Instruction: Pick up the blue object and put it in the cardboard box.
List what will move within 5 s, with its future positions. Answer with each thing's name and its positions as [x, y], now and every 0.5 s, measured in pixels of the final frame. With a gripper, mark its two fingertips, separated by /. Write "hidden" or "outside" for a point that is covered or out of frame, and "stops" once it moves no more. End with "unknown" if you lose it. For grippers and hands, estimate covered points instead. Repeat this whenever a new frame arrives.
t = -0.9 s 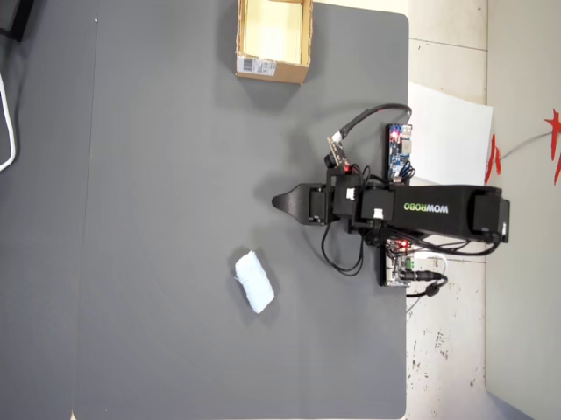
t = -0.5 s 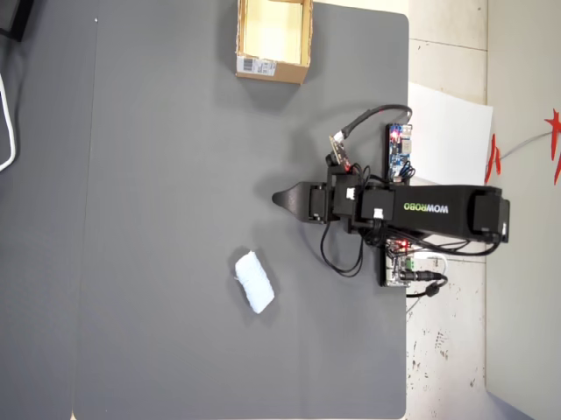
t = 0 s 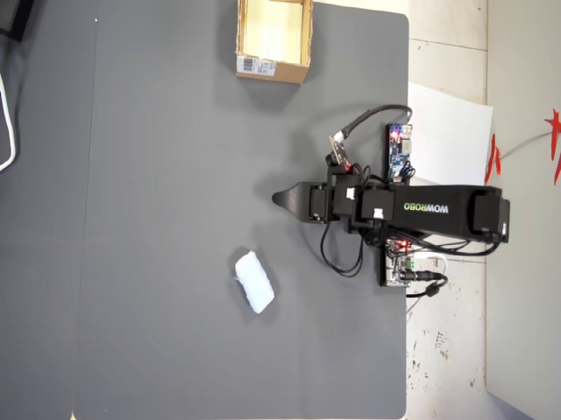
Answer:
light blue rolled cloth: [254, 282] [254, 282] [254, 282] [254, 282] [254, 282] [254, 282] [254, 282] [255, 283] [256, 284] [257, 271] [259, 249]
black robot gripper: [273, 199]/[276, 200] [273, 199]/[276, 200] [273, 199]/[276, 200] [272, 200]/[276, 202] [271, 222]/[275, 223] [268, 254]/[273, 253] [252, 273]/[271, 269] [243, 278]/[268, 274] [244, 281]/[266, 276] [244, 266]/[265, 263] [244, 238]/[264, 239]

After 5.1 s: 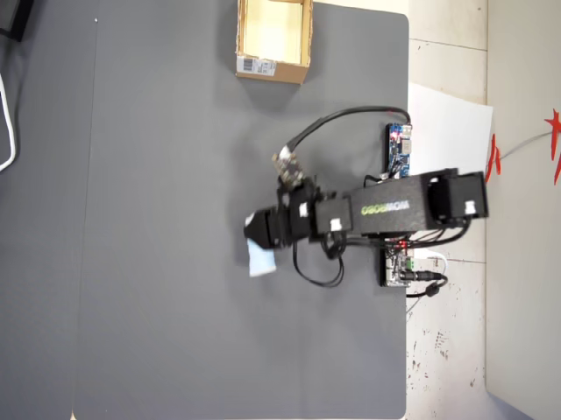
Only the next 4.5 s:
light blue rolled cloth: [259, 244] [264, 174] [268, 103] [272, 32] [261, 19] [254, 11] stops
black robot gripper: [245, 232]/[264, 234] [257, 158]/[270, 169] [269, 84]/[277, 105] [280, 10]/[283, 40] [280, 4]/[281, 38] [270, 33]/[272, 64] [251, 120]/[259, 137] [263, 202]/[268, 204] [273, 204]/[276, 206] [273, 204]/[276, 206]

